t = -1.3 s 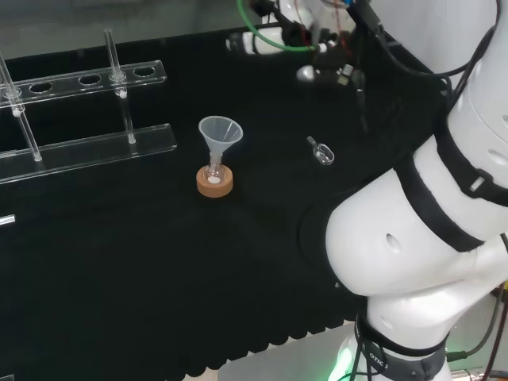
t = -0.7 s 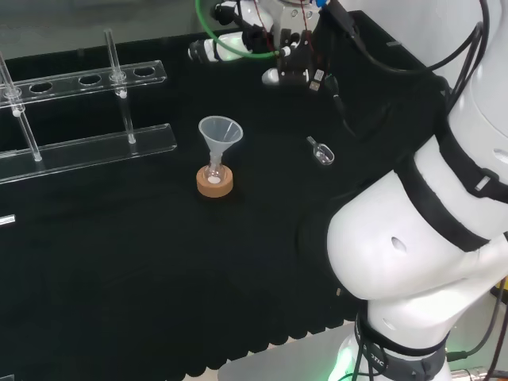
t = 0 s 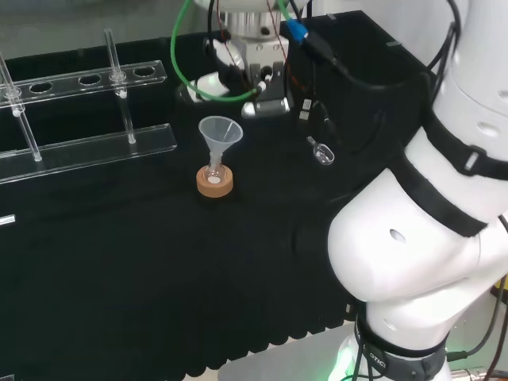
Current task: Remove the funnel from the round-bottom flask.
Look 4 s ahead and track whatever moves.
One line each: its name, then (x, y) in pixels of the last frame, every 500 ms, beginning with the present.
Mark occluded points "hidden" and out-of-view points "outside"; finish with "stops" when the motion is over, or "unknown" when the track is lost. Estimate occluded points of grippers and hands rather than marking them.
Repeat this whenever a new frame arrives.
translucent plastic funnel: (219, 139) (219, 139) (219, 139) (219, 139) (220, 139) (221, 140) (224, 140) (218, 136) (208, 116)
robot's hand: (182, 74) (193, 112) (194, 123) (189, 117) (191, 123) (193, 126) (197, 127) (202, 136) (192, 119)

